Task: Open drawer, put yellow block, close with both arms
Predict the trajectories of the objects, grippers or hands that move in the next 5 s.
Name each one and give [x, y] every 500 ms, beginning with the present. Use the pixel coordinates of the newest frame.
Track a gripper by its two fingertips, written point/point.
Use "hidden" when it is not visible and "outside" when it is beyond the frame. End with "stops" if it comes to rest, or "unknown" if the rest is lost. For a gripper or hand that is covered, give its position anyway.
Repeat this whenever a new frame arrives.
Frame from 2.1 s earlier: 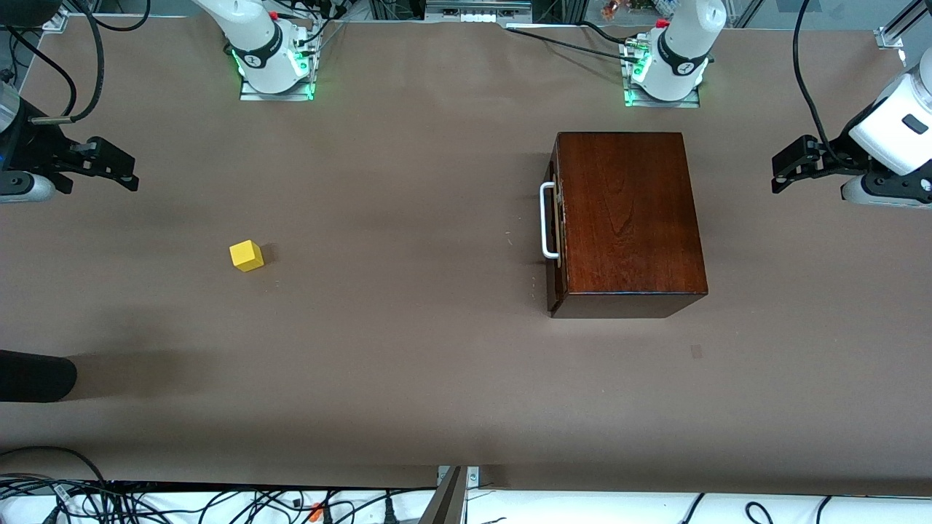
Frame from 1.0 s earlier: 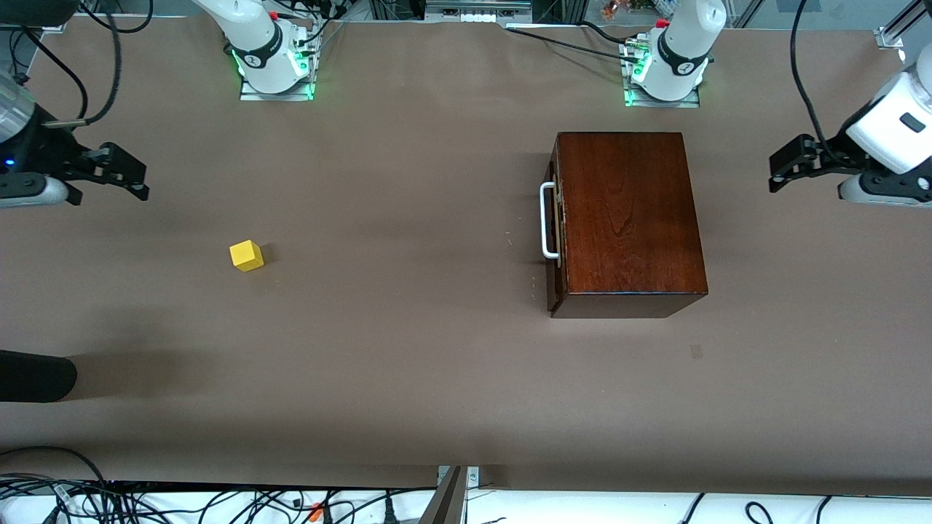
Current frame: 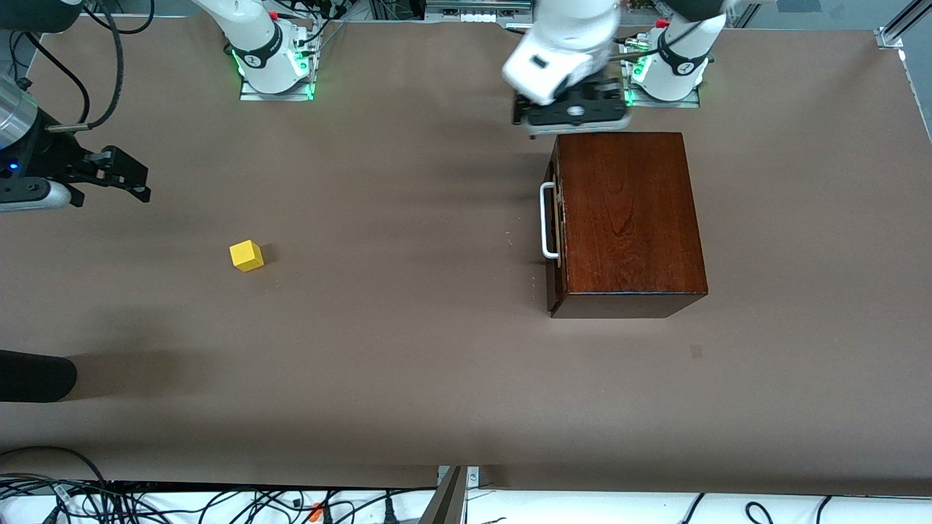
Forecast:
wooden drawer with white handle: [616, 221] [616, 221] [616, 221] [616, 221] [616, 221] [616, 221] [614, 221] [608, 221] [596, 221] [582, 221] [566, 221]
robot's left gripper: [532, 134]/[587, 130] [505, 165]/[555, 161] [500, 201]/[546, 198] [506, 218]/[549, 216] [512, 228]/[553, 224] [510, 233]/[549, 228] [505, 232]/[544, 227] [500, 230]/[539, 223] [487, 228]/[526, 221] [470, 228]/[509, 221] [455, 228]/[494, 221]
robot's right gripper: [83, 201]/[144, 197] [80, 201]/[140, 198] [80, 201]/[140, 198] [80, 201]/[140, 198] [80, 201]/[141, 198] [82, 202]/[143, 200] [83, 203]/[143, 200] [88, 209]/[147, 206] [102, 217]/[160, 212] [118, 220]/[172, 208] [121, 227]/[174, 215]

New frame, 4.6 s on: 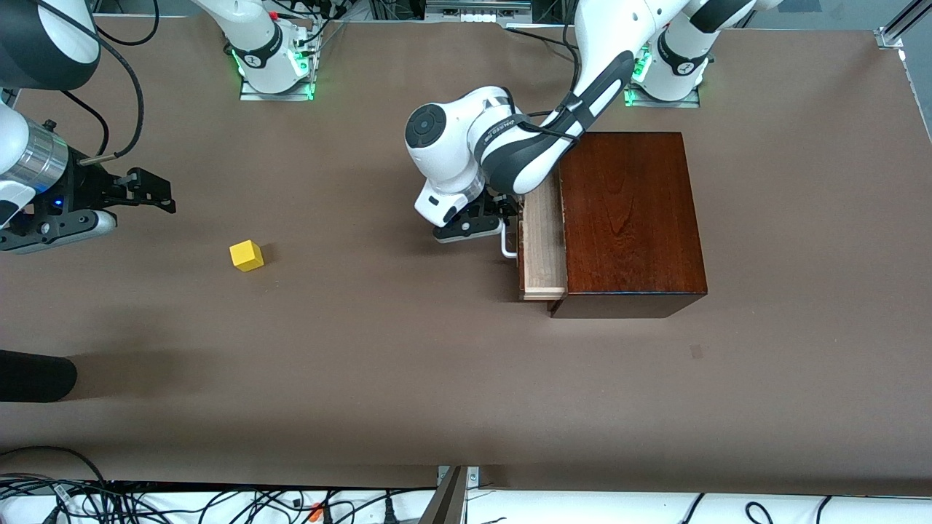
yellow block: [246, 256] [246, 256] [246, 256] [246, 256] [246, 256] [247, 257] [248, 258] [248, 258] [255, 265] [318, 258] [415, 234]
wooden drawer with white handle: [577, 221] [561, 221] [542, 221] stops
robot's left gripper: [465, 228]/[504, 221] [450, 227]/[489, 221] [431, 225]/[471, 221] [437, 221]/[482, 215] [541, 213]/[595, 207] [641, 236]/[696, 232] [728, 202]/[787, 202] [753, 177]/[814, 180] [755, 175]/[817, 179] stops
robot's right gripper: [118, 221]/[171, 208] [124, 229]/[176, 217] [147, 242]/[195, 231] [174, 268]/[218, 254] [202, 272]/[241, 257] [214, 262]/[251, 249] [220, 259]/[252, 247] [228, 257]/[252, 247] [233, 265]/[254, 254] [287, 265]/[307, 246] [409, 234]/[426, 213]

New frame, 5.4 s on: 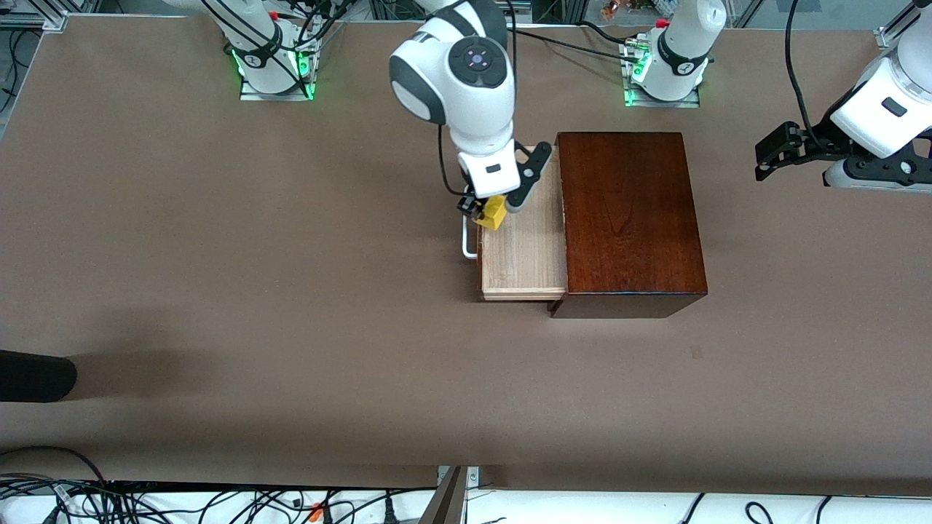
yellow block: [492, 213] [505, 198] [504, 211] [504, 214] [504, 216] stops
robot's left gripper: [760, 175]/[822, 179] [760, 175]/[822, 179] [758, 174]/[821, 179] [758, 174]/[821, 179] [758, 174]/[821, 179] [756, 174]/[819, 179] [744, 171]/[806, 178] [658, 156]/[716, 173] [544, 123]/[587, 159] [467, 128]/[479, 171] [468, 179]/[467, 218]
robot's right gripper: [478, 216]/[491, 195] [496, 203]/[507, 183] [497, 215]/[506, 195] [505, 212]/[512, 192] [500, 220]/[505, 200] [493, 235]/[501, 201] [435, 246]/[457, 206] [266, 274]/[317, 234] [159, 234]/[220, 208] [128, 183]/[189, 169] [122, 181]/[181, 173]

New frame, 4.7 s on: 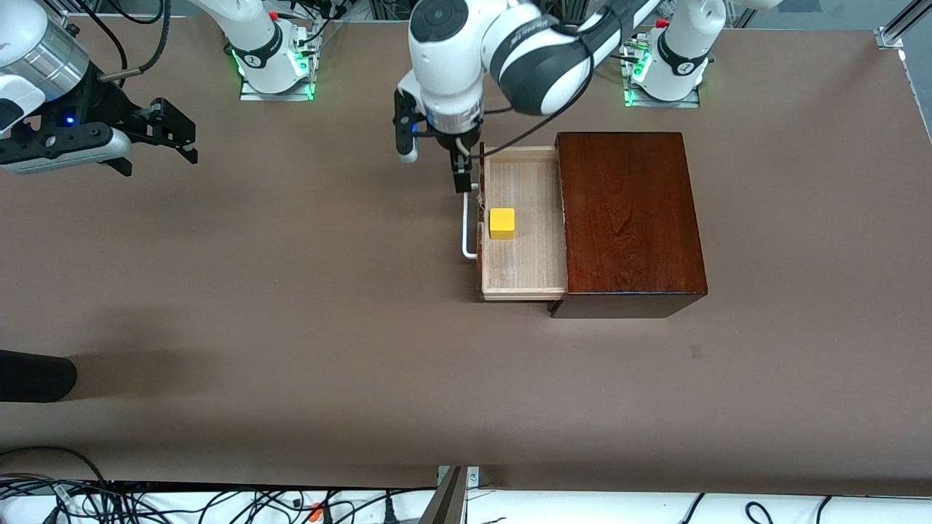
yellow block: [502, 223] [502, 223] [502, 223] [509, 222] [535, 221] [555, 221] hidden hidden hidden hidden hidden
wooden drawer with white handle: [539, 221] [539, 221] [539, 221] [545, 221] [573, 221] [597, 221] [612, 221] stops
robot's left gripper: [462, 146]/[466, 187] [469, 189]/[466, 227] [471, 196]/[466, 233] [478, 196]/[475, 233] [512, 198]/[512, 237] [538, 197]/[541, 237] [554, 195]/[558, 235] [514, 176]/[536, 208] [530, 163]/[577, 188] [621, 170]/[683, 182] [726, 178]/[792, 179]
robot's right gripper: [132, 171]/[192, 160] [111, 186]/[170, 179] [111, 185]/[170, 179] [109, 187]/[167, 182] [100, 188]/[158, 183] [97, 189]/[155, 186] stops

